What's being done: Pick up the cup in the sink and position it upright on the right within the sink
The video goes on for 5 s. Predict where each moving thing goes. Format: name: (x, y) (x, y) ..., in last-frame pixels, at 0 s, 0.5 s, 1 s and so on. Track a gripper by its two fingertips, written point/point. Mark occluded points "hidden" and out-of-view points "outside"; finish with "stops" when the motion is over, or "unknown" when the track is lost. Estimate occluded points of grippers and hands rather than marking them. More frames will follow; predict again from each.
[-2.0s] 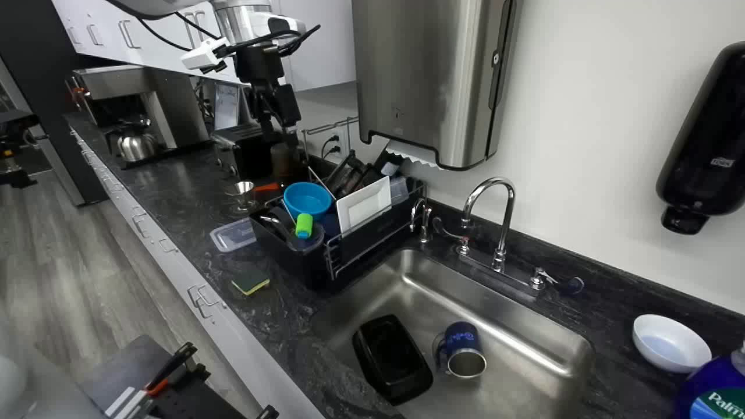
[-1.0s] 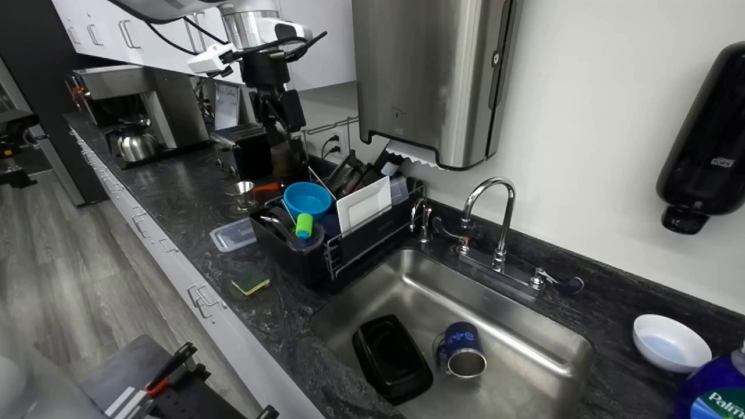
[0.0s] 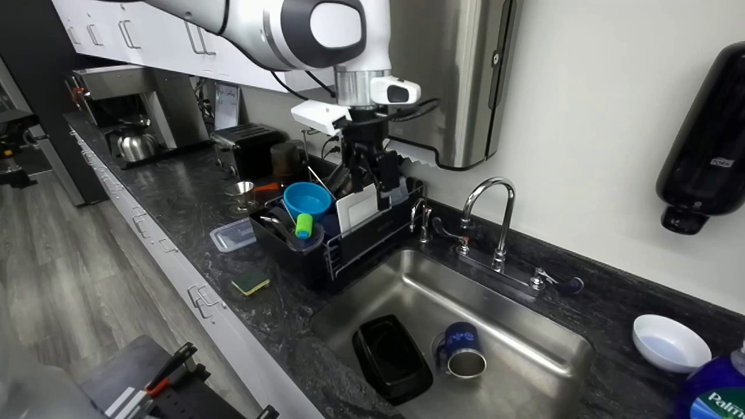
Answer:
gripper: (386, 207)/(360, 193) (441, 243)/(413, 221) (456, 252)/(429, 230) (456, 257)/(429, 235) (465, 324)/(442, 294) (476, 341)/(459, 306) (486, 347)/(467, 311) (486, 347)/(467, 311) (481, 348)/(463, 311) (471, 363)/(454, 325) (481, 373)/(459, 334)

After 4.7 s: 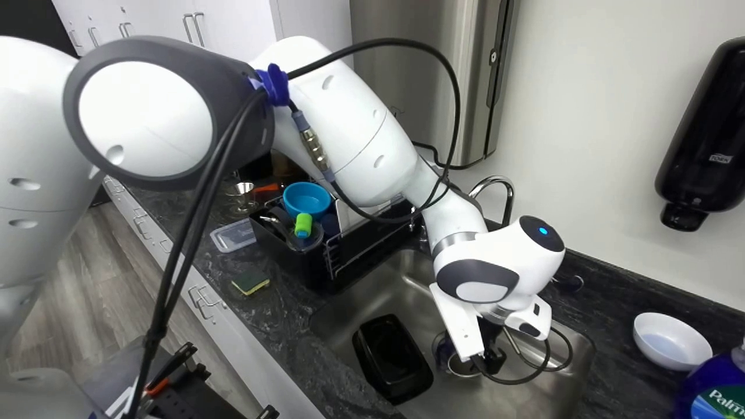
gripper: (477, 370)/(457, 331) (480, 374)/(459, 334) (463, 369)/(447, 328) (466, 369)/(452, 327) (469, 376)/(455, 333) (471, 376)/(457, 333) (458, 374)/(441, 333) (433, 377)/(409, 339) (433, 373)/(402, 344) (455, 363)/(421, 342) (472, 363)/(442, 337)

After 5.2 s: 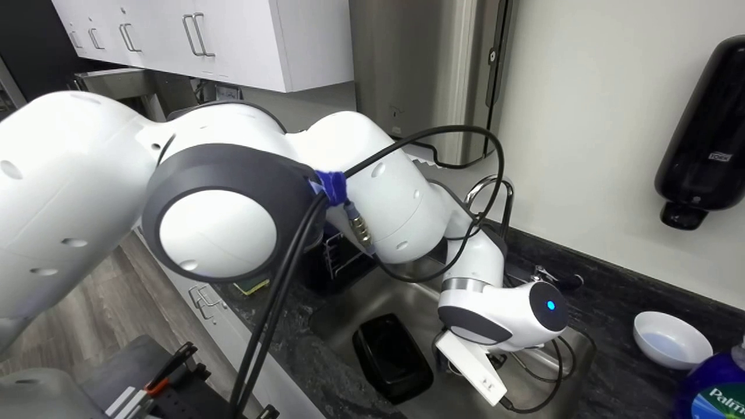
blue metal mug: (463, 350) (463, 350) (463, 350) (463, 350) hidden (466, 355) (479, 372) (492, 389) (506, 405) (513, 410) (512, 410)
gripper: (474, 361)/(446, 333) (474, 356)/(452, 324) (468, 358)/(451, 323) (461, 359)/(446, 323) (453, 359)/(443, 332) (452, 349)/(447, 338) (467, 345)/(465, 343) (484, 369)/(482, 366) (496, 391)/(493, 389) (502, 411)/(499, 410) (495, 415)/(491, 413)

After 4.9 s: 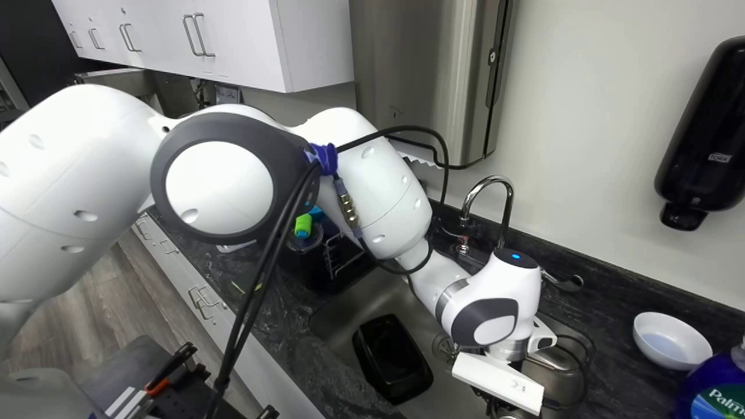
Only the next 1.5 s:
gripper: (496, 415)/(493, 413) (493, 417)/(469, 405) (515, 397)/(473, 376) (530, 358)/(487, 333)

